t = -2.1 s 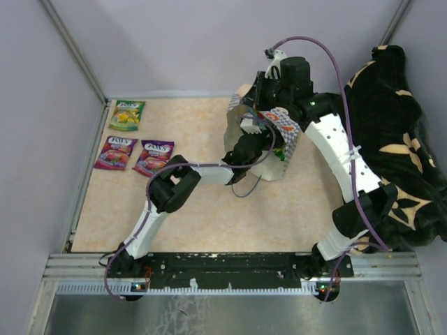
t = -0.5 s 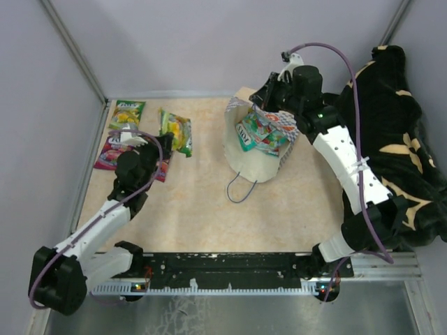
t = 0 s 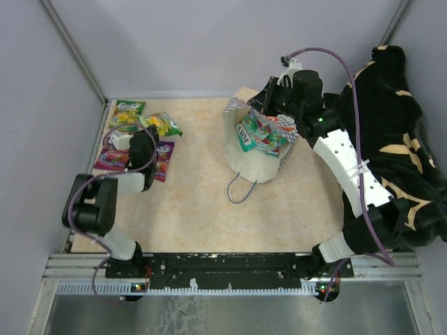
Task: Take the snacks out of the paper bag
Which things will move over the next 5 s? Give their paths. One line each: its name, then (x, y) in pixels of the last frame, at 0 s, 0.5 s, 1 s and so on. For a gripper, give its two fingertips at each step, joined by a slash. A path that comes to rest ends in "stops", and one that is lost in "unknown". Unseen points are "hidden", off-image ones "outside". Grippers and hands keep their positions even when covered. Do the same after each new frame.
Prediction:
robot's left gripper: (153, 125)/(153, 125) (142, 103)/(147, 88) (131, 70)/(154, 62) (135, 116)/(154, 117) (142, 122)/(161, 122) (154, 129)/(169, 120) (148, 120)/(166, 117) (156, 115)/(174, 122) (156, 115)/(174, 119) (152, 117)/(170, 114) (199, 106)/(219, 106)
robot's right gripper: (250, 101)/(250, 101) (248, 105)/(249, 105) (245, 107)/(245, 107) (243, 110)/(244, 110) (240, 118)/(241, 118) (239, 119)/(240, 119) (241, 120)/(242, 120) (240, 121)/(241, 121) (240, 121)/(241, 121) (241, 123)/(242, 123) (247, 116)/(247, 116)

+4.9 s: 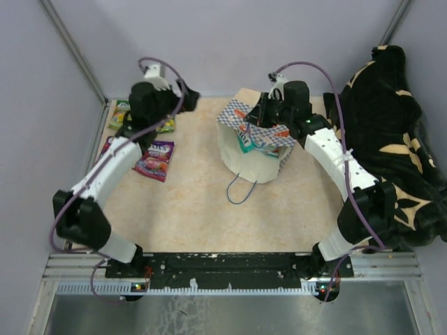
checkered paper bag: (255, 137) (258, 134) (261, 130) (266, 126) (273, 121) (276, 122) (278, 125) (277, 126) (274, 131) (272, 132) (263, 135)
teal candy packet: (254, 133) (255, 133) (255, 132) (256, 132) (256, 133) (256, 133) (256, 135) (256, 136) (257, 138) (260, 140) (255, 143)
teal candy packet: (272, 140) (273, 139) (274, 138) (273, 136) (272, 135) (274, 136) (275, 138) (275, 139) (277, 143) (276, 147) (271, 152)
robot's left gripper: (178, 97)/(198, 95) (235, 160)/(247, 154) (237, 152)/(248, 142) (234, 147)/(250, 140) (238, 141)/(253, 134) (242, 140)/(242, 140) (237, 144)/(237, 144) (246, 156)/(262, 153) (262, 164)/(264, 150) (262, 160)/(264, 141) (250, 157)/(252, 141)
robot's right gripper: (245, 118)/(246, 118) (257, 119)/(257, 119) (263, 119)/(263, 119) (243, 135)/(243, 135) (238, 132)/(238, 132) (239, 132)/(239, 132) (240, 129)/(240, 129) (240, 128)/(240, 128) (244, 127)/(244, 127) (250, 126)/(250, 126) (252, 127)/(252, 127)

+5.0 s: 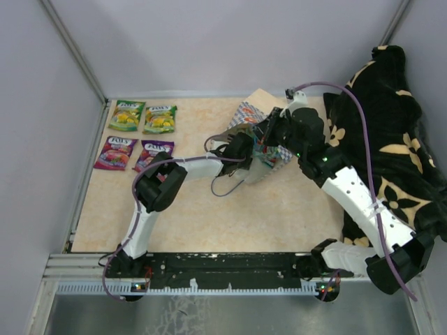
checkered paper bag: (263, 135) (262, 135) (261, 139) (266, 140) (272, 142) stops
teal candy packet: (255, 143) (253, 144) (245, 145) (236, 181) (205, 156) (198, 130) (195, 121) stops
teal candy packet: (271, 152) (271, 152) (272, 154) (276, 150) (281, 149) stops
robot's left gripper: (250, 157)/(253, 141) (243, 147)/(243, 147) (237, 147)/(237, 147) (232, 175)/(232, 175) (195, 156)/(195, 156) (189, 117)/(190, 117) (182, 114)/(193, 117) (183, 97)/(197, 103) (189, 115)/(205, 119) (194, 117)/(207, 123) (191, 112)/(206, 120)
robot's right gripper: (252, 127)/(252, 127) (251, 128)/(251, 128) (253, 122)/(253, 122) (269, 111)/(269, 111) (283, 108)/(283, 108) (281, 109)/(281, 109) (278, 108)/(278, 108) (274, 109)/(274, 109) (273, 116)/(273, 116) stops

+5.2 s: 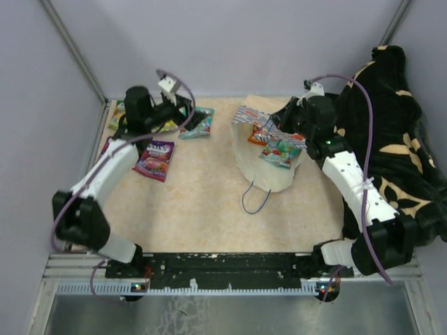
teal candy packet: (281, 149) (281, 149) (281, 149) (281, 149) (281, 151) (278, 161) (245, 185) (196, 179) (195, 178) (197, 175) (198, 173)
robot's left gripper: (194, 103)/(208, 115) (255, 159)/(265, 173) (271, 153)/(286, 160) (263, 138)/(276, 139) (271, 148)/(277, 149) (270, 159)/(270, 159) (236, 183)/(236, 183) (188, 181)/(188, 181) (182, 179)/(187, 178) (184, 156)/(204, 159) (189, 175)/(207, 176)

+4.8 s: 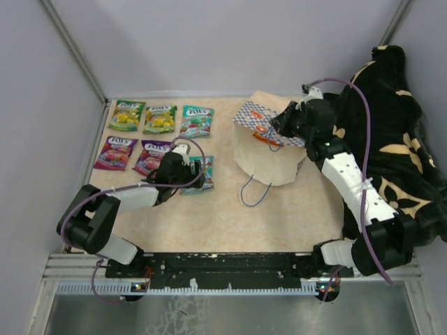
checkered paper bag: (270, 138) (270, 138) (270, 138) (269, 138) (270, 138) (271, 138) (269, 134) (267, 125) stops
teal candy packet: (197, 175) (201, 168) (195, 164) stops
orange candy packet: hidden hidden hidden hidden (291, 135) (291, 135) (290, 133) (289, 128) (287, 127) stops
robot's left gripper: (187, 177)/(205, 178) (189, 169)/(208, 170) (180, 165)/(200, 165) (179, 160)/(199, 162) (234, 152)/(253, 165) (271, 149)/(287, 155) (262, 134)/(279, 129) (258, 130)/(273, 125) (265, 131)/(265, 131) (255, 125)/(256, 125) (260, 140)/(270, 132)
robot's right gripper: (272, 121)/(272, 121) (272, 121)/(272, 121) (272, 121)/(272, 121) (272, 120)/(272, 120) (272, 110)/(272, 110) stops

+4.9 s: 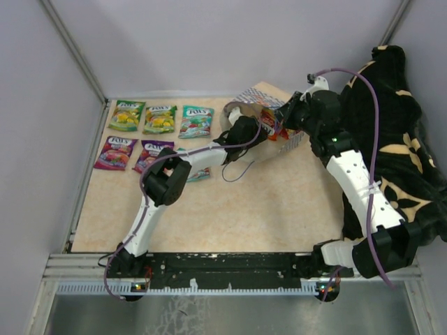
checkered paper bag: (264, 124) (265, 122) (265, 121) (262, 123) (262, 128) (265, 129) (267, 127) (269, 126) (270, 126) (270, 125) (276, 120)
orange candy packet: (270, 124) (272, 127) (271, 126) (265, 130) (260, 153) (239, 183) (233, 207) (233, 212) stops
orange candy packet: (285, 126) (284, 126) (284, 126) (279, 128) (277, 130) (277, 129) (277, 128) (278, 127) (278, 128) (279, 127) (286, 122)
robot's left gripper: (254, 138)/(266, 132) (266, 140)/(274, 130) (275, 131)/(275, 131) (265, 136)/(265, 136) (255, 152)/(255, 152) (227, 184)/(227, 184) (216, 218)/(216, 218) (209, 166)/(226, 173) (261, 131)/(275, 137) (257, 134)/(276, 137) (274, 140)/(281, 132)
robot's right gripper: (275, 111)/(275, 111) (273, 119)/(274, 119) (274, 120)/(274, 120) (274, 120)/(274, 120) (277, 114)/(277, 114) (283, 111)/(283, 111) stops

